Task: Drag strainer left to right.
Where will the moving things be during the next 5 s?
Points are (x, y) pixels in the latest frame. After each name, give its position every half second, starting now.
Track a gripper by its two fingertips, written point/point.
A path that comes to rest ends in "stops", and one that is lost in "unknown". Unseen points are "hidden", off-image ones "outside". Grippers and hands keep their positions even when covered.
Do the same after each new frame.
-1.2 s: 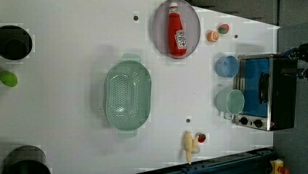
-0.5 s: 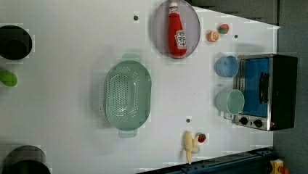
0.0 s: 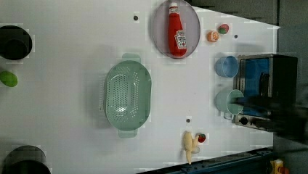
green oval strainer: (128, 96) (128, 96) (128, 96) (128, 96) (128, 96) (134, 96) (145, 95) (164, 93) (179, 92) (189, 94) (199, 91)
black two-finger gripper: (232, 101)/(251, 122) (157, 98)/(173, 119) (149, 95)/(161, 116) (140, 91)/(148, 113) (131, 88)/(136, 111) (138, 86)/(142, 108) (150, 85)/(153, 106) (169, 82)/(171, 103) (181, 83)/(183, 102) (191, 84)/(193, 103) (203, 80)/(205, 99)

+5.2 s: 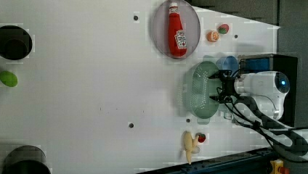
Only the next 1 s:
black two-finger gripper: (208, 78)/(209, 97) (209, 82)/(211, 100) (214, 81)/(219, 99)

